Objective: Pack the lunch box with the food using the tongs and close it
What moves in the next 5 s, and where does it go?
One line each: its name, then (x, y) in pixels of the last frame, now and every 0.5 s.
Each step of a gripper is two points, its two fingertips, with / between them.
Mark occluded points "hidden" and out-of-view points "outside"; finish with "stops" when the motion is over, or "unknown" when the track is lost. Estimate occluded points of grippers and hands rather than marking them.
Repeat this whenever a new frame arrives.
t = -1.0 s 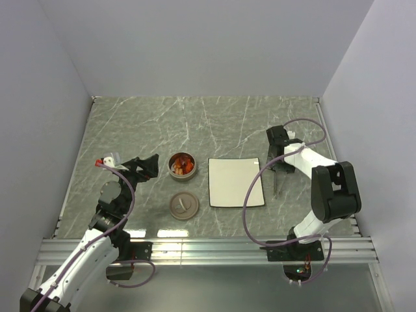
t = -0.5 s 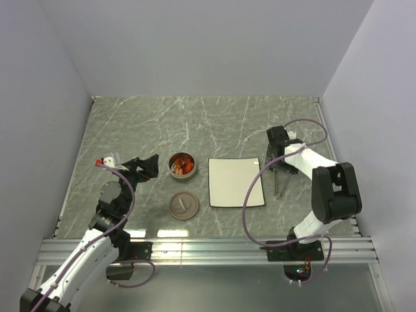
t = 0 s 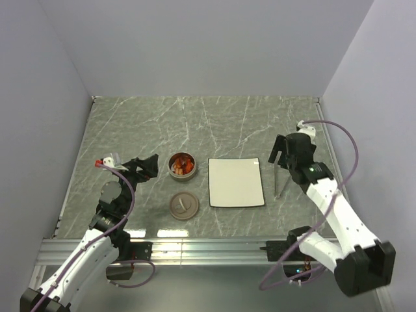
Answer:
round brown lid: (184, 205) (184, 205) (184, 205) (184, 205) (184, 205) (184, 206) (185, 206) (184, 191) (175, 169) (176, 162) (179, 162)
robot's left gripper: (138, 158)/(156, 154) (140, 162)/(157, 158) (154, 185)/(168, 180) (163, 200)/(181, 197) (170, 200)/(187, 198) (176, 200)/(188, 199) (183, 203)/(183, 203) (181, 194)/(181, 194) (171, 160)/(171, 160) (173, 155)/(173, 155) (179, 158)/(180, 158)
robot's right gripper: (274, 155)/(294, 161) (259, 151)/(278, 154) (251, 149)/(270, 151) (249, 150)/(268, 151) (249, 150)/(268, 151) (248, 152)/(267, 152) (247, 152)/(266, 153) stops

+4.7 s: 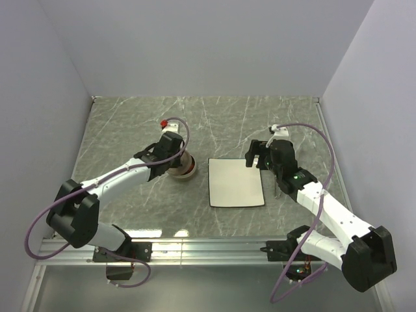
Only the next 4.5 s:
robot's left gripper: (176, 158)/(176, 158) (181, 157)/(181, 157) (182, 157)/(183, 157) (181, 160)/(181, 160) (181, 160)/(181, 160) (183, 158)/(184, 158) (170, 160)/(189, 161) (139, 150)/(161, 144) (120, 149)/(141, 140) (122, 151)/(144, 142)
robot's right gripper: (246, 155)/(265, 155) (245, 156)/(264, 156) (245, 157)/(264, 157) (244, 157)/(263, 158) (244, 158)/(263, 158) (243, 158)/(262, 158) (243, 158)/(262, 158) (246, 156)/(266, 157) (258, 150)/(279, 153) (260, 150)/(280, 153)

